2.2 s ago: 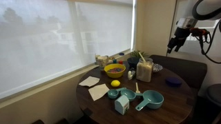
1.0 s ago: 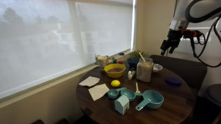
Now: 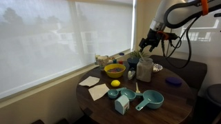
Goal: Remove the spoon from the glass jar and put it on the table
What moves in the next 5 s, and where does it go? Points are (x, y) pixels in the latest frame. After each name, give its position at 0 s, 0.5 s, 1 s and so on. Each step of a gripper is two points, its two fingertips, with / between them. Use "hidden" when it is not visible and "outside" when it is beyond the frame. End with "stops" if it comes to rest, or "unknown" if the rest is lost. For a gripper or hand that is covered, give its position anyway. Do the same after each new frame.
white plastic spoon: (144, 61) (144, 61) (144, 61) (144, 61) (144, 60) (142, 56) (140, 52) (141, 55) (140, 55) (141, 52) (142, 50)
gripper: (150, 51)/(141, 52) (148, 54)/(139, 55) (145, 56)/(140, 56) (143, 56)/(142, 57) (142, 56)/(141, 56) (140, 50)/(139, 50) (137, 47)/(136, 47) (139, 50)/(138, 50) (138, 50)/(137, 50) (139, 48)/(138, 48) (141, 46)/(140, 45)

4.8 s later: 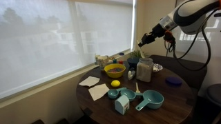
white plastic spoon: (141, 51) (142, 50) (143, 48) (143, 48) (144, 48) (144, 48) (144, 49) (145, 51) (151, 57) (157, 64) (159, 67)
gripper: (140, 46)/(139, 46) (141, 45)/(140, 45) (141, 44)/(140, 43) (143, 46)/(142, 46) (143, 45)/(143, 45) (143, 44)/(143, 43) (143, 45)/(142, 44) (144, 47)/(143, 47) (149, 53)/(148, 52) (154, 61)/(153, 61) (155, 64)/(154, 63)

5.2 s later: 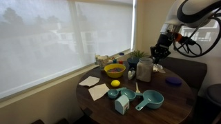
white plastic spoon: (159, 68) (164, 77) (169, 86) (173, 91) (173, 92) (171, 92) stops
gripper: (156, 64)/(154, 64) (159, 71)/(158, 71) (167, 80)/(165, 80) (171, 85)/(169, 85) (170, 85)/(168, 85) (168, 85)/(166, 85) (167, 86)/(165, 86) (167, 86)/(160, 86) (167, 74)/(154, 74) (171, 57)/(157, 57) (175, 45)/(161, 45)

